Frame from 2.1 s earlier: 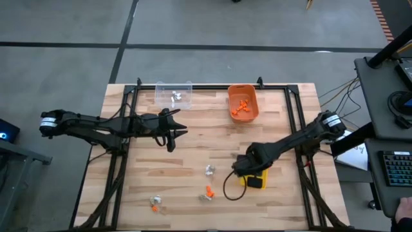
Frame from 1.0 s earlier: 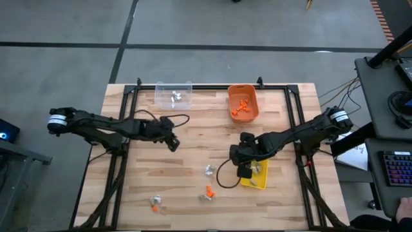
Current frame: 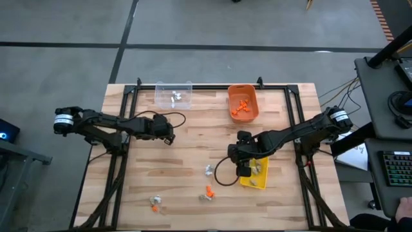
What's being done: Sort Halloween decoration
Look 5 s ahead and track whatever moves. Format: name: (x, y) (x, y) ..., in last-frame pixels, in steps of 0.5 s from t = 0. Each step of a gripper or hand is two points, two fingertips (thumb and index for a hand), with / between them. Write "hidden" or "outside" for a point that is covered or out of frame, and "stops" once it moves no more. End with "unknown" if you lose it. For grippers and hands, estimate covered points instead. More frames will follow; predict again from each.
human hand: (400, 200)/(407, 197) (400, 200)/(407, 197) (400, 200)/(407, 197) (400, 200)/(407, 197) (400, 200)/(407, 197) (400, 200)/(407, 197) (400, 200)/(407, 197) (400, 200)/(407, 197) (401, 200)/(407, 197) (402, 204)/(408, 201) (404, 209)/(410, 206)
robot's left gripper: (162, 128)/(164, 130) (162, 129)/(166, 132) (162, 130)/(168, 134) (166, 131)/(169, 134) (170, 134)/(170, 134) (195, 138)/(195, 139) (209, 151)/(209, 152) (210, 150)/(210, 151) (211, 148)/(211, 149) stops
robot's right gripper: (235, 160)/(235, 153) (234, 159)/(234, 153) (234, 159)/(234, 153) (234, 159)/(234, 153) (234, 159)/(234, 153) (235, 162)/(234, 156) (217, 160)/(216, 154) (211, 156)/(210, 147) (209, 153)/(209, 144) (208, 153)/(208, 144) (208, 150)/(207, 143)

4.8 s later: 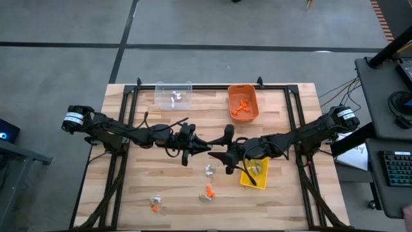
grey skull figurine: (210, 146) (210, 147) (210, 147) (210, 147) (209, 147) hidden hidden hidden (250, 165) stops
robot's left gripper: (211, 146)/(211, 147) (211, 146)/(211, 147) (211, 144)/(211, 149) (211, 146)/(211, 147) (211, 143)/(210, 152) (206, 138)/(205, 148) (203, 134)/(202, 144) (203, 135)/(202, 145) (169, 128)/(177, 134) (166, 139)/(173, 146) (164, 167)/(171, 174)
robot's right gripper: (208, 152)/(208, 143) (208, 149)/(208, 143) (208, 148)/(208, 143) (208, 148)/(208, 145) (208, 147)/(208, 144) (219, 150)/(219, 147) (254, 169)/(254, 166) (253, 171)/(254, 163) (221, 157)/(219, 150) (217, 140)/(217, 134) (222, 138)/(222, 133)

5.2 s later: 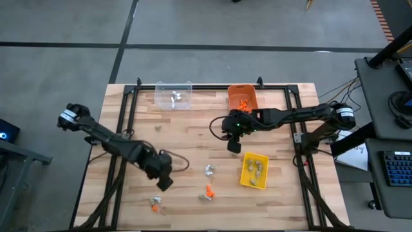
human hand: outside outside (342, 34)/(344, 37) (284, 31)/(288, 35) (229, 31)/(234, 35) (142, 29)/(147, 32) (89, 22)/(96, 24) (91, 38)/(96, 41) outside outside outside
robot's left gripper: (159, 178)/(166, 185) (154, 191)/(157, 202) (154, 193)/(157, 204) (156, 192)/(157, 201) (156, 194)/(156, 195) (160, 177)/(160, 177) (168, 170)/(168, 170) (167, 172)/(168, 173) (157, 175)/(160, 179) (159, 179)/(162, 186) (157, 176)/(159, 182)

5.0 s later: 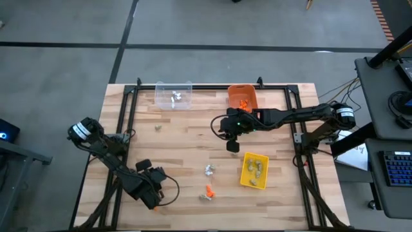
robot's left gripper: (157, 176)/(159, 182) (158, 179)/(158, 179) (173, 161)/(173, 161) (182, 119)/(182, 119) (174, 92)/(174, 92) (168, 88)/(169, 89) (170, 90)/(173, 92) (189, 108)/(191, 112) (191, 137)/(192, 140) (182, 141)/(183, 144) (184, 132)/(185, 135)
robot's right gripper: (218, 135)/(218, 133) (218, 135)/(218, 133) (218, 135)/(218, 133) (218, 135)/(218, 132) (217, 135)/(218, 132) (217, 134)/(217, 132) (216, 134)/(217, 131) (215, 133)/(215, 130) (210, 130)/(210, 128) (219, 139)/(220, 137) (231, 151)/(232, 149)

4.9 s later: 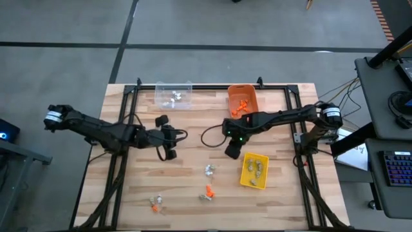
robot's left gripper: (184, 133)/(185, 137) (185, 131)/(186, 134) (185, 131)/(186, 135) (189, 130)/(190, 133) (189, 130)/(190, 133) (189, 130)/(190, 133) (189, 130)/(190, 133) (184, 127)/(185, 129) (184, 126)/(186, 129) (181, 128)/(183, 130) (160, 127)/(162, 129)
robot's right gripper: (231, 148)/(232, 147) (231, 154)/(233, 150) (234, 157)/(235, 152) (232, 155)/(232, 154) (232, 151)/(232, 150) (256, 160)/(256, 160) (243, 155)/(243, 154) (214, 141)/(213, 140) (214, 127)/(214, 126) (214, 125)/(214, 124) (211, 125)/(211, 124)

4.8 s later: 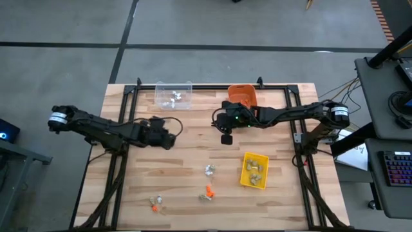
grey skull figurine: hidden hidden hidden hidden hidden hidden (189, 130) (193, 130) (199, 132) stops
robot's left gripper: (165, 129)/(168, 130) (158, 125)/(161, 127) (155, 122)/(159, 125) (156, 124)/(160, 128) (157, 126)/(159, 129) (166, 123)/(167, 123) (187, 124)/(188, 125) (197, 132)/(198, 133) (204, 132)/(204, 133) (204, 133)/(204, 134) (202, 127)/(203, 128)
robot's right gripper: (212, 125)/(212, 124) (210, 123)/(210, 122) (209, 122)/(209, 122) (209, 123)/(209, 122) (209, 123)/(209, 122) (208, 126)/(208, 125) (201, 131)/(201, 130) (200, 134)/(200, 132) (200, 131)/(199, 130) (200, 127)/(200, 123) (200, 131)/(200, 123)

